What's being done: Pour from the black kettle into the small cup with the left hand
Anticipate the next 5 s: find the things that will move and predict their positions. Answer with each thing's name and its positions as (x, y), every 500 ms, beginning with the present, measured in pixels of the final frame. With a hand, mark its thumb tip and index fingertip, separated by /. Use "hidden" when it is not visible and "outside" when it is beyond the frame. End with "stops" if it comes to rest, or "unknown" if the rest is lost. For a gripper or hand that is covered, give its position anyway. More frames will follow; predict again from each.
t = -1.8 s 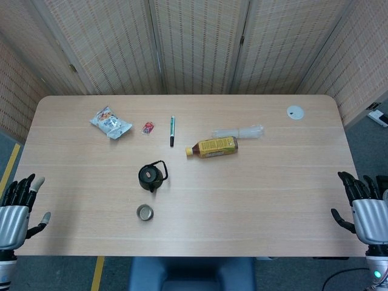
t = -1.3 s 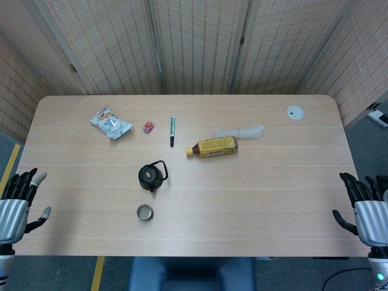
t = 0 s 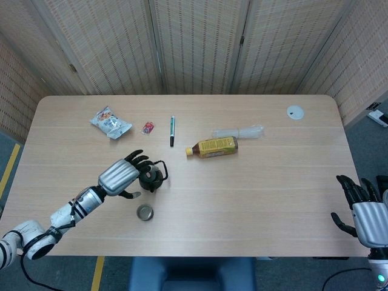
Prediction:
left robot hand: (140, 193)/(158, 169) (147, 194)/(171, 169) (153, 191)/(174, 170) (152, 189)/(170, 170) (145, 188)/(159, 168) (130, 186)/(142, 165) (125, 187)/(141, 164) (125, 187)/(143, 164) (131, 186)/(149, 163) (133, 190)/(150, 167) (129, 197)/(144, 176)
right robot hand: (333, 213)/(337, 176) (335, 215)/(339, 178) (337, 215)/(342, 178) (338, 215)/(344, 178) (338, 215)/(344, 178) (336, 214)/(341, 177) (336, 214)/(341, 177) (336, 214)/(342, 178) (337, 214)/(342, 178) (339, 213)/(344, 177) (341, 212)/(347, 175)

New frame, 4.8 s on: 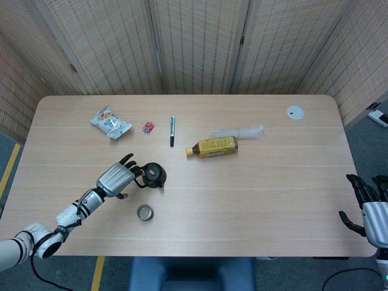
black kettle: (152, 175) (152, 175) (152, 175) (152, 176) (151, 176) (149, 179) (146, 177) (140, 180) (141, 182) (137, 182) (136, 179)
left robot hand: (127, 195)/(143, 173) (130, 201)/(145, 180) (130, 200)/(143, 181) (132, 201)/(142, 185) (132, 203)/(139, 190) (132, 203)/(134, 196) (132, 199)/(133, 189) (135, 192)/(133, 184) (138, 190)/(130, 181) (142, 191)/(127, 180) (144, 182)/(125, 177)

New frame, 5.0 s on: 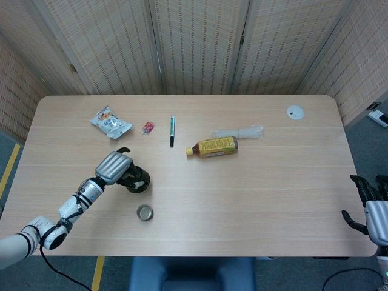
black kettle: (136, 179) (133, 180) (131, 182) (130, 185) (128, 190) (125, 192) (125, 195) (125, 195) (124, 194) stops
left robot hand: (144, 182)/(125, 177) (140, 178)/(123, 178) (138, 178)/(121, 180) (138, 183)/(121, 184) (138, 190)/(122, 189) (136, 197)/(121, 193) (136, 203)/(122, 198) stops
right robot hand: (343, 211)/(350, 176) (342, 210)/(350, 174) (341, 208)/(347, 173) (338, 207)/(344, 172) (337, 207)/(342, 172) (338, 208)/(344, 172) (339, 209)/(345, 173) stops

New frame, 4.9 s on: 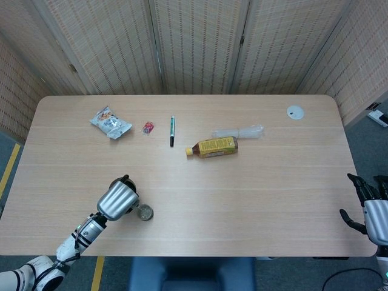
black kettle: (122, 192) (122, 191) (122, 191) (124, 193) (130, 194) (134, 187) (133, 178) (124, 173) stops
left robot hand: (137, 202)/(122, 196) (137, 201)/(121, 196) (137, 201)/(122, 197) (137, 203)/(121, 197) (140, 198)/(123, 194) (144, 184)/(126, 182) (143, 169)/(125, 170) (136, 163)/(118, 166) (136, 168)/(118, 168) (135, 171)/(122, 166) (121, 169)/(116, 158)

